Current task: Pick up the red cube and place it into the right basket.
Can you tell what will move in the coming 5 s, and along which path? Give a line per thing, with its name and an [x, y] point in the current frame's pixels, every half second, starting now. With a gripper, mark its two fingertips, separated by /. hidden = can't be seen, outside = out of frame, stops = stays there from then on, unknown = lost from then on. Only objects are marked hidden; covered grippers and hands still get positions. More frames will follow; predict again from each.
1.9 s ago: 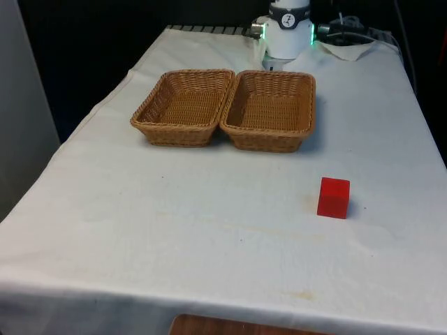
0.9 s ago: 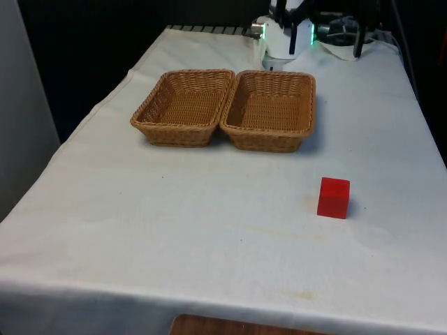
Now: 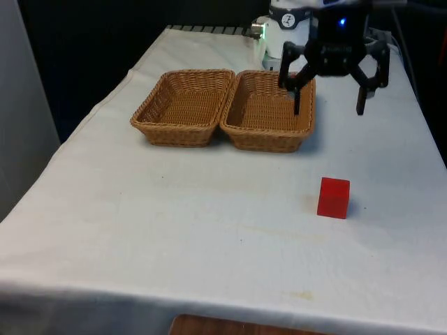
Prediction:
black two-finger gripper: [296, 114]/[360, 114] [302, 143]/[364, 144] [309, 167]/[371, 167] [317, 172]/[378, 173] [324, 174]/[385, 175] [330, 175]/[390, 177] [320, 176]/[378, 177] [318, 183]/[374, 187] [320, 187]/[374, 193] [312, 188]/[369, 192] [311, 199]/[365, 202]

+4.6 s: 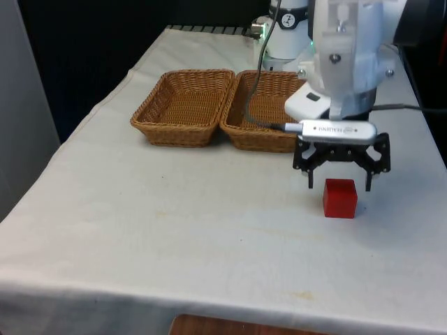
red cube: [340, 198] [340, 198] [339, 198] [339, 179] [335, 148] [321, 113] [303, 97] [283, 88] [260, 84] [238, 84] [220, 86]
black two-finger gripper: [311, 188]/[367, 191] [312, 202]/[364, 204] [319, 204]/[357, 206] [321, 186]/[355, 188] [317, 156]/[352, 158] [303, 123]/[337, 123] [286, 107]/[319, 107] [268, 98]/[299, 97] [246, 93]/[276, 93] [225, 93]/[254, 93] [208, 94]/[236, 94]

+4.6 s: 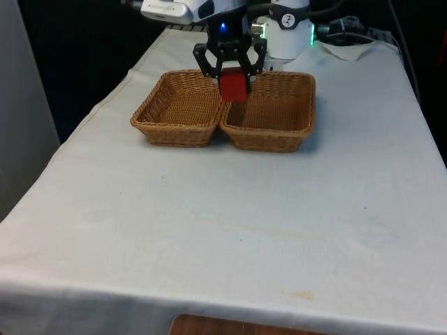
red cube: [233, 84] [216, 86] [200, 88] [186, 89] [185, 95] [185, 100] [183, 99] [182, 98] [186, 105] stops
black two-finger gripper: [221, 94]/[249, 93] [204, 94]/[232, 94] [188, 93]/[215, 96] [174, 93]/[200, 97] [173, 99]/[199, 103] [173, 103]/[198, 107] [171, 103]/[197, 107] [169, 102]/[196, 106] [163, 97]/[201, 102] [169, 91]/[208, 95] [186, 86]/[227, 89]

